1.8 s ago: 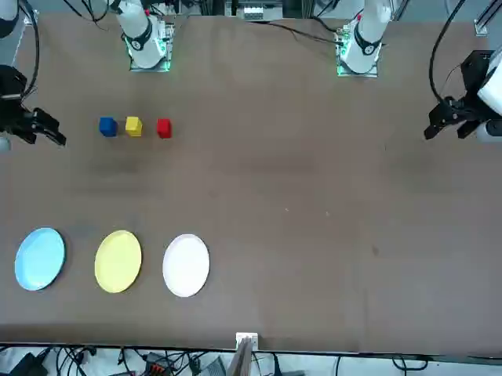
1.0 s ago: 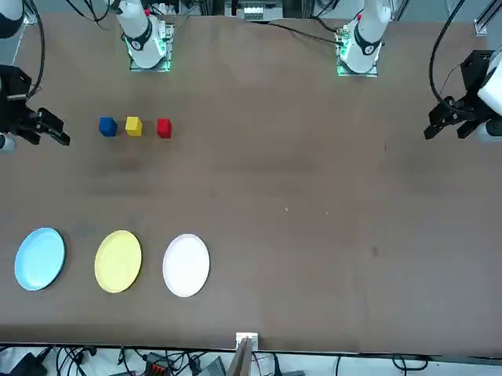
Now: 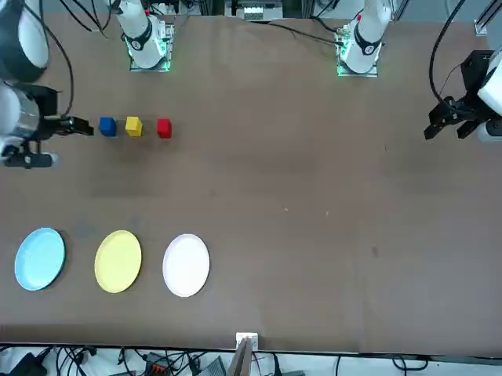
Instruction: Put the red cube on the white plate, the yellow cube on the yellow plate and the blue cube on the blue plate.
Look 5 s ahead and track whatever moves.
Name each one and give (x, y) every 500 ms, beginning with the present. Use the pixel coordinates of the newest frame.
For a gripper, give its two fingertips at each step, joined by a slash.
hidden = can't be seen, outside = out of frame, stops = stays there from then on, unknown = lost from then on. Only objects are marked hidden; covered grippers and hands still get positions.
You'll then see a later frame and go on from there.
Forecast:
red cube: (164, 128) (164, 128) (164, 128) (164, 128) (164, 128) (164, 128) (164, 128) (164, 128) (164, 128) (159, 144) (158, 177)
left gripper: (93, 133)/(88, 125) (132, 130)/(130, 123) (157, 131)/(155, 122) (164, 128)/(163, 119) (169, 126)/(168, 115) (169, 127)/(169, 116) (172, 128)/(171, 117) (174, 131)/(174, 119) (174, 131)/(174, 120) (169, 145)/(170, 134) (170, 175)/(171, 165)

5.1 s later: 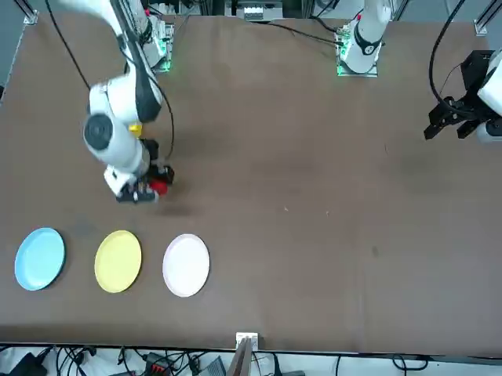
red cube: (158, 186) (171, 223) (184, 261) (184, 264) stops
left gripper: (170, 184)/(172, 174) (183, 222)/(185, 212) (195, 259)/(198, 250) (196, 262)/(198, 252) (198, 264)/(199, 251) (180, 250)/(182, 239) (153, 217)/(154, 208) (136, 180)/(134, 170) (137, 156)/(135, 146) (137, 133)/(136, 123) (141, 129)/(139, 118)

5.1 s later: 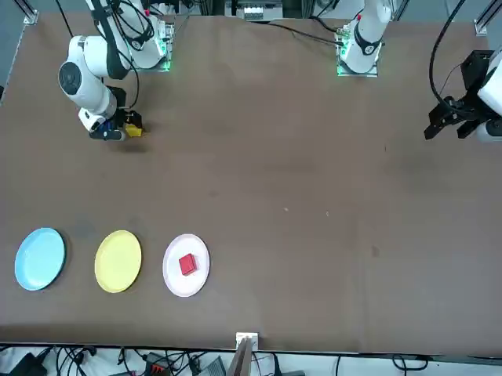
yellow cube: (134, 126) (134, 126) (134, 126) (133, 127) (124, 134) (106, 163) (95, 208) (107, 249) (112, 258) (113, 263) (114, 264)
left gripper: (141, 128)/(140, 117) (142, 129)/(140, 118) (143, 131)/(142, 120) (144, 132)/(143, 122) (136, 138)/(135, 128) (119, 165)/(118, 156) (109, 210)/(107, 201) (120, 250)/(119, 242) (124, 262)/(124, 253) (125, 268)/(124, 257) (112, 238)/(110, 227)

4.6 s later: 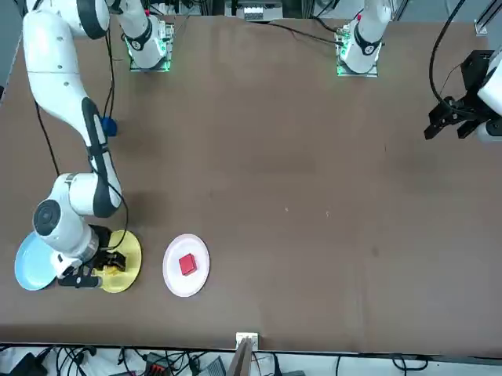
left gripper: (125, 269)/(124, 258) (108, 227)/(105, 216) (92, 184)/(87, 174) (89, 153)/(84, 144) (100, 134)/(95, 126) (107, 125)/(103, 117) (109, 125)/(106, 117) (112, 125)/(109, 117) (114, 127)/(111, 117) (115, 128)/(112, 118) (117, 129)/(114, 119)

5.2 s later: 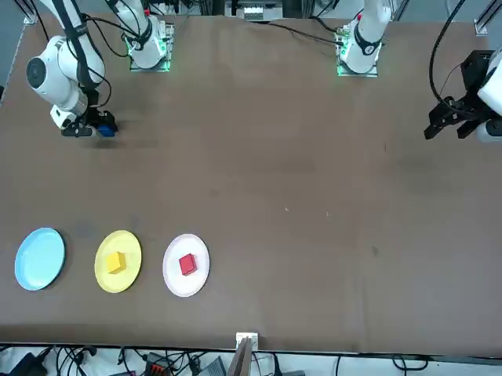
blue cube: (107, 128) (99, 134) (63, 151) (41, 212) (31, 245) (35, 246) (39, 246) stops
left gripper: (117, 131)/(114, 121) (109, 136)/(106, 125) (75, 152)/(71, 141) (55, 213)/(52, 203) (45, 245)/(42, 237) (46, 249)/(45, 240) (49, 253)/(51, 242) (33, 247)/(29, 235) (38, 211)/(31, 201) (60, 177)/(39, 172) (75, 150)/(45, 150)

